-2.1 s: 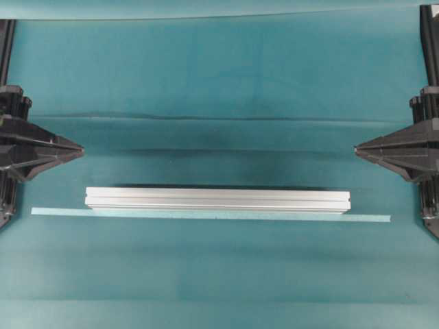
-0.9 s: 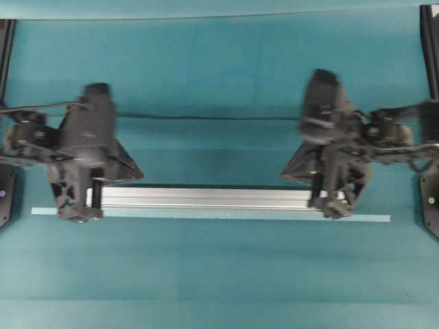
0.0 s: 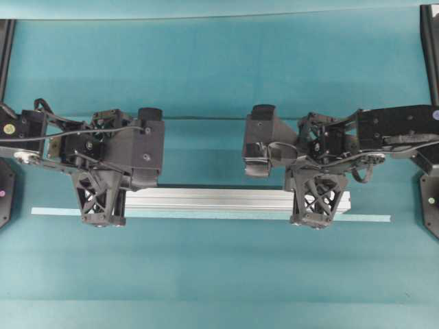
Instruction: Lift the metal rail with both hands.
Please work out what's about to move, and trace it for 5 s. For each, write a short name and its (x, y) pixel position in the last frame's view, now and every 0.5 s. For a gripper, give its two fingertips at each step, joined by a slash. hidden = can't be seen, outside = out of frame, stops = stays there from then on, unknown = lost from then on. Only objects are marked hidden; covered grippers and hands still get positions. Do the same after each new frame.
silver metal rail: (217, 200) (217, 200) (217, 200) (217, 200) (217, 200) (217, 200) (217, 200) (218, 199) (219, 196) (216, 180) (213, 167)
robot's left gripper: (159, 187)/(159, 187) (155, 174)/(152, 201) (154, 171)/(148, 217) (157, 170)/(153, 215) (160, 177)/(156, 220) (156, 181)/(152, 223) (157, 184)/(154, 220) (154, 194)/(154, 210) (154, 191)/(154, 207) (146, 175)/(146, 193) (134, 161)/(134, 180)
robot's right gripper: (283, 191)/(283, 189) (282, 211)/(284, 177) (285, 219)/(286, 174) (283, 221)/(284, 177) (279, 223)/(280, 181) (277, 226)/(278, 185) (280, 223)/(281, 188) (281, 215)/(282, 198) (284, 209)/(285, 192) (290, 198)/(291, 179) (295, 185)/(296, 164)

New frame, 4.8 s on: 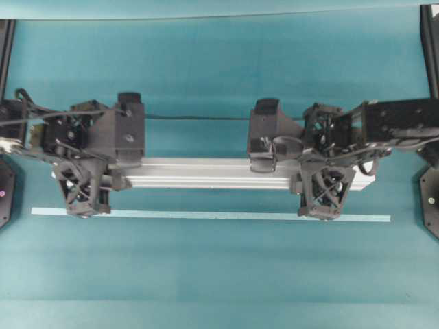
silver metal rail: (213, 173) (212, 159) (214, 147) (215, 140) (215, 138) (217, 143) (218, 160) (217, 174) (217, 183) (217, 191) (217, 199)
robot's left gripper: (137, 167)/(137, 185) (134, 151)/(134, 172) (131, 138)/(131, 160) (126, 130)/(126, 153) (123, 129)/(124, 152) (127, 133)/(127, 155) (138, 151)/(139, 171) (145, 166)/(146, 184) (148, 176)/(149, 193) (150, 183)/(150, 199) (153, 193)/(153, 209)
robot's right gripper: (293, 190)/(294, 170) (297, 180)/(298, 158) (309, 168)/(311, 144) (311, 163)/(313, 139) (312, 162)/(314, 138) (310, 166)/(313, 142) (300, 181)/(302, 160) (288, 193)/(291, 174) (282, 199)/(284, 181) (279, 207)/(280, 190) (279, 213)/(280, 196)

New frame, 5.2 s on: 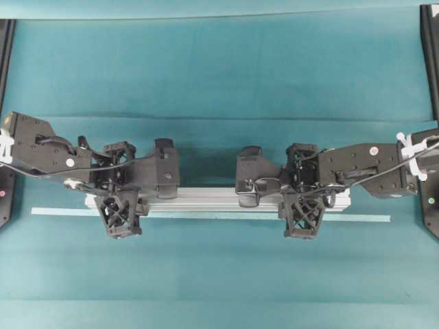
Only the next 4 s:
robot's left gripper: (154, 194)/(154, 209) (154, 193)/(155, 209) (155, 193)/(156, 209) (157, 193)/(156, 208) (157, 177)/(155, 217) (158, 174)/(156, 216) (161, 160)/(158, 207) (162, 147)/(157, 199) (160, 136)/(155, 192)
robot's right gripper: (281, 213)/(282, 196) (282, 216)/(283, 199) (280, 216)/(282, 199) (279, 216)/(280, 199) (276, 234)/(280, 195) (276, 228)/(280, 187) (272, 202)/(278, 158) (272, 189)/(277, 140) (294, 179)/(297, 127)

